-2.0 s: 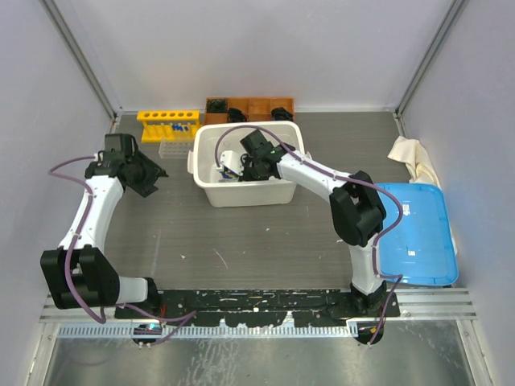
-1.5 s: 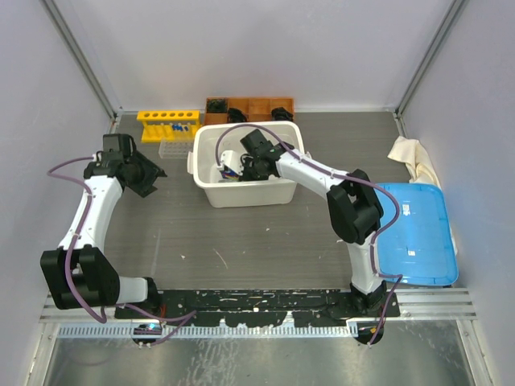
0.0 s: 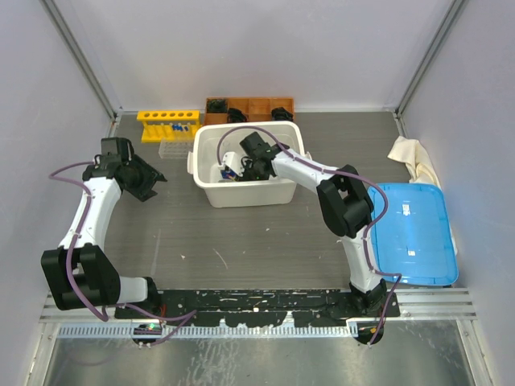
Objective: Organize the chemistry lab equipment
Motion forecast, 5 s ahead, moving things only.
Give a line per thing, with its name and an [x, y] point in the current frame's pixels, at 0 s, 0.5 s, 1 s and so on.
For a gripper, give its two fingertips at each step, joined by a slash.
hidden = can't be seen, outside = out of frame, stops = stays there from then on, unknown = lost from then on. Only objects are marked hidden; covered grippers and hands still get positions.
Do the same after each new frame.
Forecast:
clear plastic pipette: [156, 252] [156, 252] [156, 252] [156, 252] [156, 252] [156, 252] [157, 252] [162, 250] [176, 230] [206, 175] [216, 153]
robot's left gripper: [156, 192]/[164, 180] [157, 195]/[165, 182] [153, 203]/[163, 191] [142, 233]/[151, 226] [147, 248]/[157, 243] [153, 246]/[162, 242] [153, 245]/[160, 242] [157, 244]/[159, 244] [169, 218]/[170, 217] [191, 162]/[192, 162] [206, 136]/[207, 135]
robot's right gripper: [255, 189]/[256, 185] [256, 186]/[258, 179] [257, 155]/[262, 145] [287, 143]/[297, 130] [287, 154]/[298, 142] [290, 156]/[301, 144] [289, 156]/[300, 144] [288, 155]/[299, 143] [280, 152]/[290, 142] [238, 146]/[245, 138] [216, 171]/[221, 165]

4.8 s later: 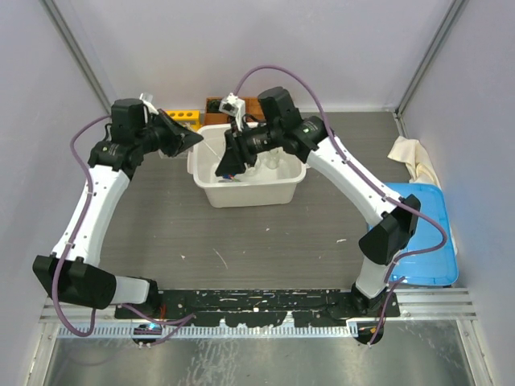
clear plastic pipette: [214, 152] [220, 156] [222, 158] [227, 161] [229, 162] [254, 163] [266, 167] [258, 176] [254, 179] hidden hidden
robot's left gripper: [201, 138]/[202, 137] [207, 140]/[208, 139] [209, 141]/[209, 141] [214, 143]/[215, 142] [215, 144]/[219, 140] [200, 145]/[212, 137] [183, 151]/[196, 143] stops
robot's right gripper: [217, 172]/[221, 166] [218, 162]/[223, 154] [221, 156]/[226, 149] [220, 158]/[224, 152] [222, 156]/[222, 155] [246, 154]/[246, 154] [258, 159]/[259, 158] [248, 172]/[248, 171] [245, 178]/[245, 177] stops

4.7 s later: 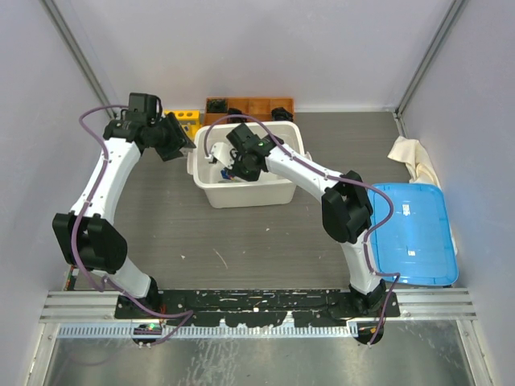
robot's left gripper: [183, 154]/[194, 145] [181, 151]/[192, 142] [182, 152]/[192, 143] [181, 151]/[191, 142] [181, 150]/[191, 142] [181, 152]/[193, 142] [172, 157]/[185, 146] [159, 147]/[172, 136] [152, 150]/[166, 140] [154, 158]/[168, 148] [154, 158]/[168, 148]
robot's right gripper: [247, 180]/[247, 179] [253, 177]/[253, 176] [262, 182]/[262, 181] [262, 181]/[262, 180] [262, 184]/[263, 179] [260, 183]/[262, 175] [287, 100]/[298, 94] [392, 117]/[407, 125] [384, 166]/[393, 175] [392, 180]/[398, 190] [396, 183]/[401, 191]

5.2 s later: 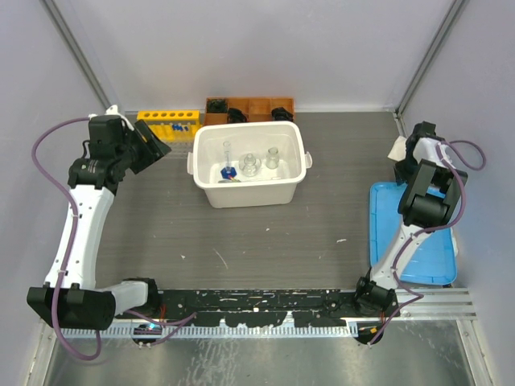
blue plastic lid: [413, 232] [411, 198] [383, 81] [357, 37] [322, 35] [314, 40] [311, 41] [312, 45] [309, 50] [293, 44] [279, 35]
robot's left gripper: [154, 158]/[169, 148] [165, 157]/[178, 146] [191, 119]/[197, 107] [209, 106]/[202, 87] [247, 104]/[231, 83] [257, 101]/[237, 82] [272, 109]/[253, 90] [278, 108]/[259, 90] [283, 109]/[264, 91] [278, 98]/[261, 85] [254, 79]/[248, 76]
robot's right gripper: [400, 185]/[400, 185] [396, 156]/[396, 156] [371, 56]/[371, 56] [366, 6]/[366, 6] [339, 6]/[338, 6] [328, 15]/[328, 15] [327, 15]/[326, 15] [337, 21]/[337, 21] [327, 29]/[327, 29] [317, 36]/[316, 36] [324, 40]/[316, 39]

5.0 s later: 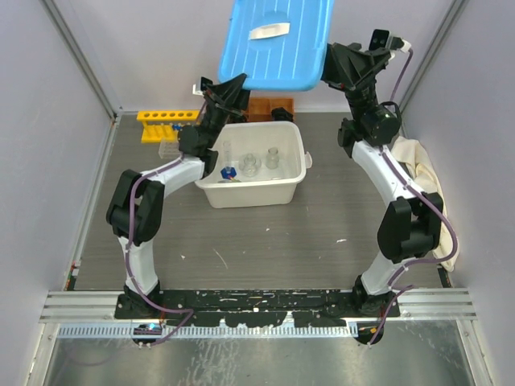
blue plastic lid: [278, 34] [275, 57] [259, 76] [247, 80] [258, 77] [254, 93] [250, 110] [247, 140] [248, 143] [247, 147] [248, 148]
robot's left gripper: [254, 78]/[248, 75] [237, 79]/[232, 75] [234, 97]/[234, 94] [224, 110]/[225, 106] [225, 129]/[232, 113] [199, 105]/[209, 88] [198, 69]/[206, 52] [206, 108]/[218, 92] [207, 119]/[218, 105] [205, 135]/[217, 123] [205, 143]/[217, 132]
robot's right gripper: [329, 46]/[313, 43] [309, 52]/[310, 55] [296, 91]/[306, 98] [286, 94]/[292, 101] [303, 72]/[304, 74] [315, 71]/[314, 74] [297, 106]/[296, 109] [287, 132]/[288, 134] [287, 136]/[288, 139] [287, 142]/[288, 145] [289, 144]/[291, 147]

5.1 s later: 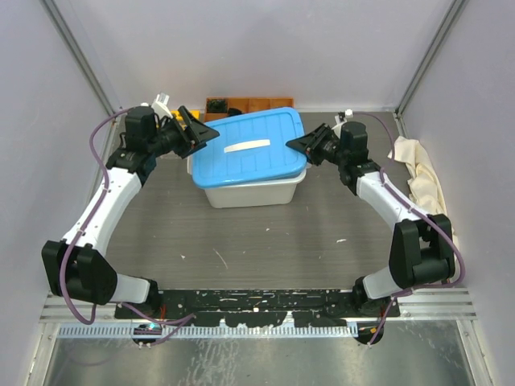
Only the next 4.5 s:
robot's left gripper: [206, 143]/[218, 133] [207, 145]/[219, 134] [209, 146]/[220, 137] [210, 146]/[221, 137] [213, 151]/[223, 142] stops
robot's right gripper: [290, 143]/[292, 147] [300, 143]/[307, 150] [315, 125]/[315, 125] [284, 138]/[284, 138] [292, 157]/[292, 157] [294, 157]/[294, 157] [281, 136]/[281, 136] [280, 157]/[280, 157] [274, 115]/[275, 115] [279, 128]/[279, 129]

